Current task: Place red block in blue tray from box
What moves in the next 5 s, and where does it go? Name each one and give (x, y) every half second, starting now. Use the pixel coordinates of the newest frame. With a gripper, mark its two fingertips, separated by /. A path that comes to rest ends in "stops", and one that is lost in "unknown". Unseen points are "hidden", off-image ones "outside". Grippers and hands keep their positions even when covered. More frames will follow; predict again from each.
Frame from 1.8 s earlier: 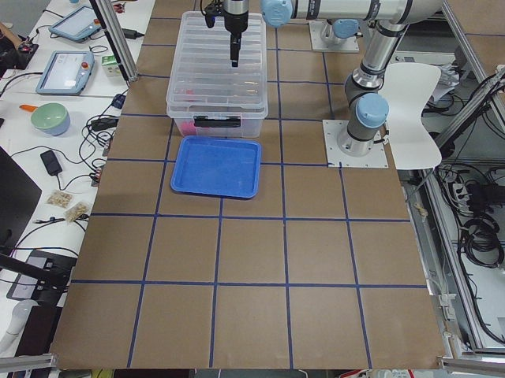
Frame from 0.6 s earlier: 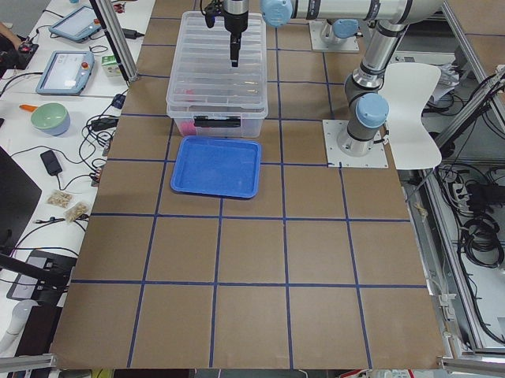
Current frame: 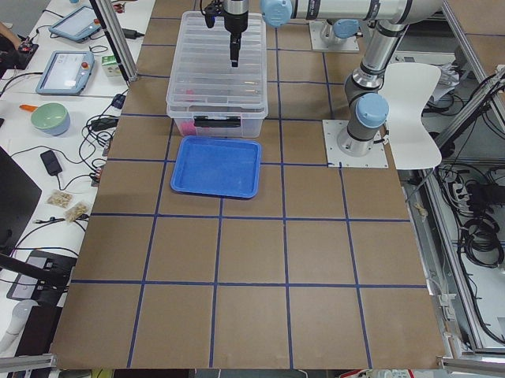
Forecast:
clear plastic box lid: (219, 58) (219, 58) (219, 58) (219, 58) (219, 57) (220, 52) (220, 48) (220, 43) (221, 39) (221, 35) (221, 33)
robot's right gripper: (233, 3)/outside (229, 16)/(232, 6) (227, 18)/(230, 8) (227, 17)/(230, 7) (228, 17)/(230, 6) (227, 13)/(229, 3) (226, 9)/outside (226, 5)/outside (227, 1)/outside outside outside

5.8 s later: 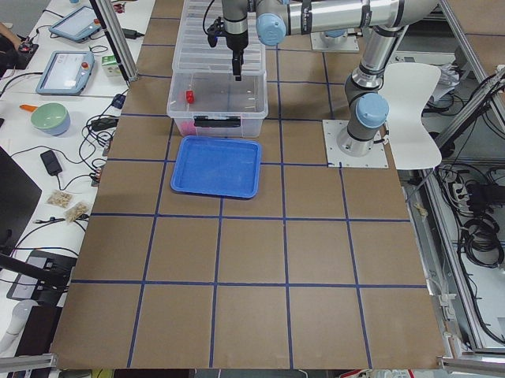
robot's left gripper: (239, 81)/(241, 66) (239, 94)/(243, 78) (238, 104)/(242, 89) (237, 109)/(241, 94) (237, 114)/(241, 99) (236, 117)/(240, 103) (239, 121)/(242, 106) (239, 124)/(242, 111) (238, 121)/(240, 115) (237, 112)/(238, 107) (235, 95)/(236, 89)

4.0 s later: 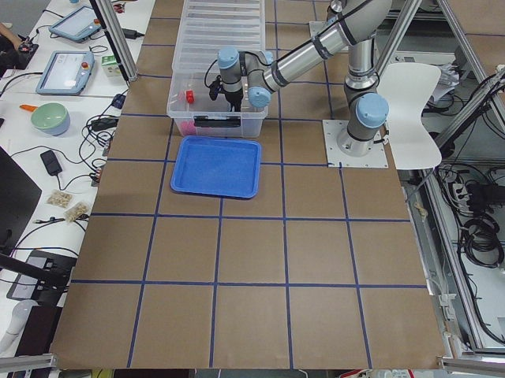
red block: hidden hidden (232, 90) (230, 105) (225, 134) (221, 157) (219, 166) (219, 168) stops
robot's left gripper: (238, 120)/(240, 115) (237, 112)/(238, 106) (235, 94)/(236, 89) (230, 105)/(233, 100) (226, 141)/(229, 134) (219, 164)/(222, 157) (218, 172)/(221, 165) (217, 176)/(221, 163) (215, 166)/(222, 148) (215, 124)/(223, 106) (222, 86)/(228, 70)

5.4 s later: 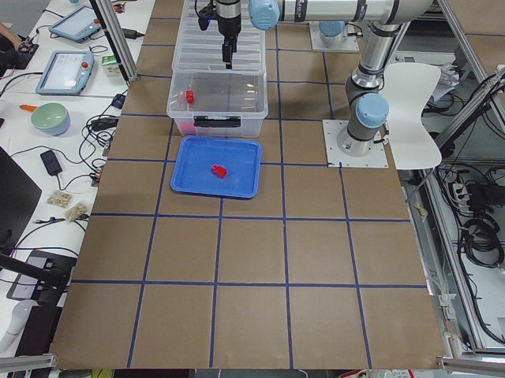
clear plastic box lid: (221, 31) (221, 33) (221, 35) (221, 38) (220, 46) (220, 53) (219, 57) stops
robot's right gripper: outside outside outside outside (228, 4)/outside (227, 10)/(228, 0) (227, 13)/(228, 3) (227, 14)/(227, 4) (224, 5)/outside outside outside

